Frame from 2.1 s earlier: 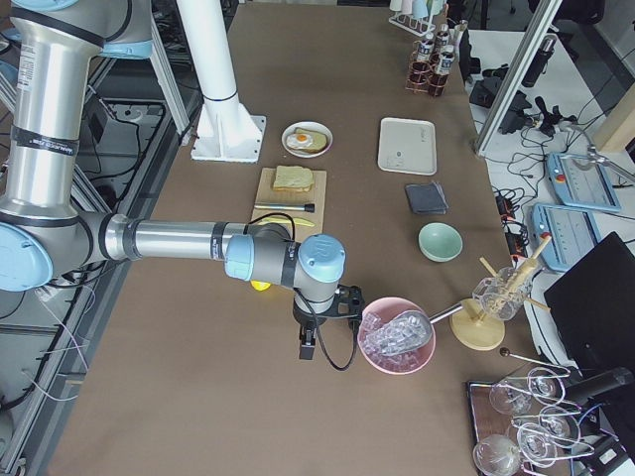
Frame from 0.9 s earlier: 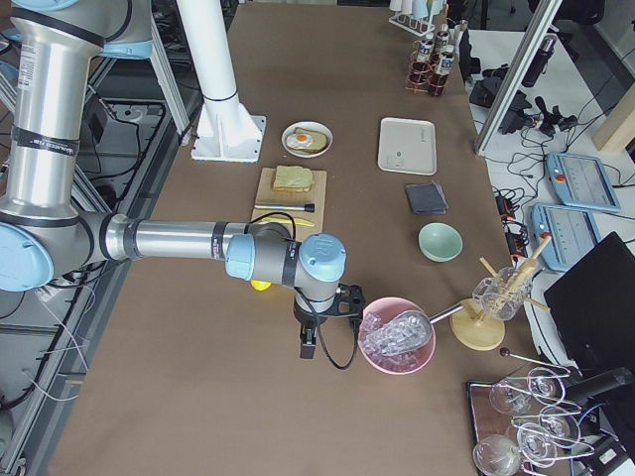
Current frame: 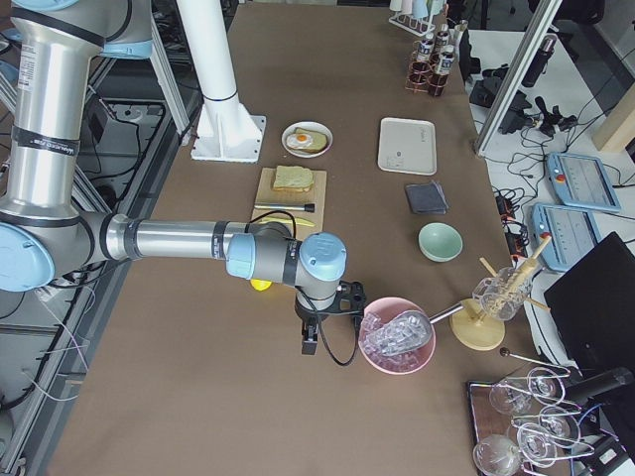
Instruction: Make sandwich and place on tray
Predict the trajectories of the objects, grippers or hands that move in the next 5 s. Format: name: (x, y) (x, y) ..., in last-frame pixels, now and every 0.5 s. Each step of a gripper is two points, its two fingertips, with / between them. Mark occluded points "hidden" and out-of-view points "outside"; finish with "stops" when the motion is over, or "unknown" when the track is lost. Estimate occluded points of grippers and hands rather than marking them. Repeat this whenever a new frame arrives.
robot's left gripper: outside outside outside outside outside/(374, 2) (375, 17)/(371, 23) (360, 47)/(358, 53) (353, 60)/(351, 66) stops
robot's right gripper: (309, 313)/(307, 348) (310, 304)/(309, 339) (322, 292)/(325, 326) (346, 268)/(357, 300) (355, 236)/(366, 266) (345, 197)/(347, 224) (316, 174)/(314, 197) (290, 168)/(288, 189) (281, 173)/(280, 186) (281, 178)/(279, 191) (281, 181)/(280, 192)

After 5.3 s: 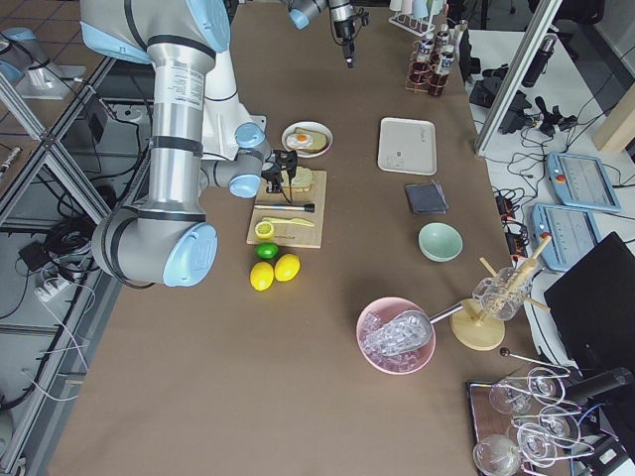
plain bread slice: (294, 178) (297, 174) (300, 170) (305, 160) (310, 137) stops
robot's left gripper: (353, 61)/(351, 67) (354, 61)/(351, 67) (354, 61)/(351, 66) (354, 61)/(351, 67) (355, 62)/(352, 68) (355, 62)/(352, 68) (355, 62)/(352, 68) (355, 62)/(353, 68) (356, 63)/(353, 68) (347, 73)/(343, 78) (330, 94)/(327, 100)
robot's right gripper: (281, 182)/(280, 192) (280, 185)/(280, 190) (284, 182)/(284, 183) (292, 163)/(291, 165) (298, 136)/(298, 137) (300, 128)/(299, 129) (299, 131)/(299, 132) (296, 136)/(296, 136) (298, 133)/(297, 143) (319, 133)/(316, 153) (356, 161)/(357, 179)

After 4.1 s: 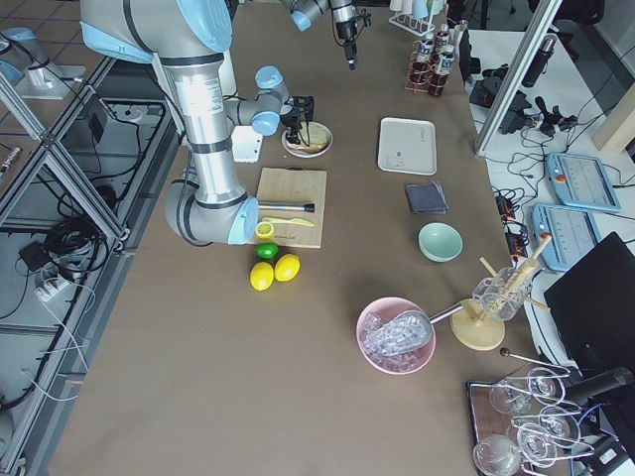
plain bread slice: (310, 135) (310, 135) (310, 135) (310, 135) (310, 135) (310, 135) (311, 135) (313, 135) (317, 136) (346, 134) (375, 131)
round white plate: (307, 140) (307, 140) (307, 140) (307, 140) (307, 140) (307, 140) (308, 140) (310, 140) (314, 140) (343, 138) (372, 136)
bread slice with fried egg: (308, 140) (308, 140) (308, 140) (308, 140) (308, 140) (308, 140) (309, 140) (311, 141) (315, 142) (344, 140) (373, 138)
robot's left gripper: (355, 63)/(353, 69) (343, 77)/(339, 83) (325, 100)/(323, 105) (313, 111)/(312, 117) (309, 116)/(309, 122) (309, 122)/(309, 125) (309, 123)/(309, 126) (309, 125)/(309, 125) (314, 123)/(314, 123) (334, 116)/(334, 116) (368, 116)/(368, 117)
robot's right gripper: (300, 131)/(299, 144) (328, 140)/(326, 159) (364, 169)/(367, 188) (375, 192)/(379, 213) (376, 193)/(380, 214) (377, 193)/(381, 214) (377, 193)/(381, 214) (376, 197)/(380, 219) (371, 227)/(378, 252) (363, 262)/(374, 291) (345, 290)/(355, 324)

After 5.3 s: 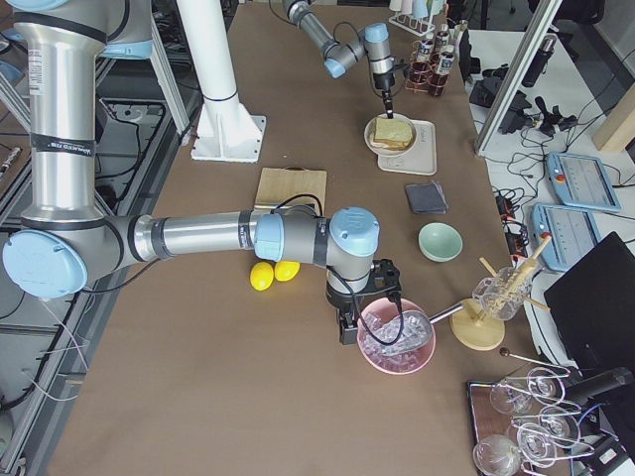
plain bread slice: (393, 130) (401, 134) (408, 138) stops
round white plate: (390, 135) (398, 139) (405, 143) stops
bread slice with fried egg: (391, 137) (399, 141) (406, 144) stops
robot's left gripper: (389, 118)/(389, 118) (407, 120)/(407, 121) (408, 123)/(408, 124) (409, 116)/(409, 123) (400, 92)/(399, 98) (381, 56)/(379, 60) (364, 16)/(359, 21) outside/(351, 6) outside outside outside
robot's right gripper: (337, 304)/(344, 339) (331, 313)/(337, 349) (328, 321)/(332, 358) (323, 326)/(326, 363) (316, 324)/(317, 362) stops

